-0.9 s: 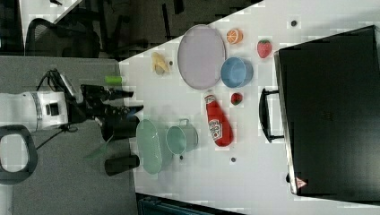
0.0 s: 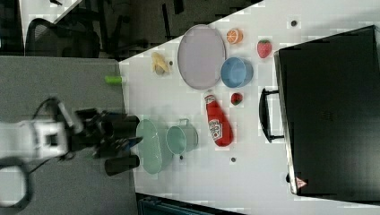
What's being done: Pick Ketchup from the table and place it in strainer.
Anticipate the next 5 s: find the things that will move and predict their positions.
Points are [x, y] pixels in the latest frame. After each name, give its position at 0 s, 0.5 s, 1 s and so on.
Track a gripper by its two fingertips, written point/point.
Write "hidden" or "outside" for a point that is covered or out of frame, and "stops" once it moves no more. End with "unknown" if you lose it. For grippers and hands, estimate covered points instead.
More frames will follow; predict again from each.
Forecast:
red ketchup bottle: [218, 121] [218, 121] [218, 121] [218, 121] [219, 120] [219, 118] [215, 121] [187, 121] [145, 116] [138, 130] [136, 140]
black robot gripper: [128, 117]/[142, 139] [173, 125]/[184, 124] [187, 122]/[196, 122] [203, 122]/[210, 123] [217, 124]/[224, 125] [222, 125]/[228, 126] [219, 130]/[225, 131] [190, 131]/[199, 132] [147, 129]/[159, 128] [140, 141]/[150, 140] [137, 150]/[146, 149]

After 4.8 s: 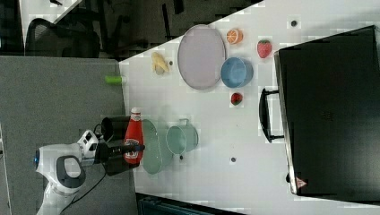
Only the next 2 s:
red ketchup bottle: [134, 138] [139, 143] [144, 147] [149, 147] [154, 148]
black robot gripper: [135, 148]/[144, 147] [141, 153]/[148, 152] [145, 156]/[151, 155] [137, 141]/[145, 144] [130, 127]/[139, 132]

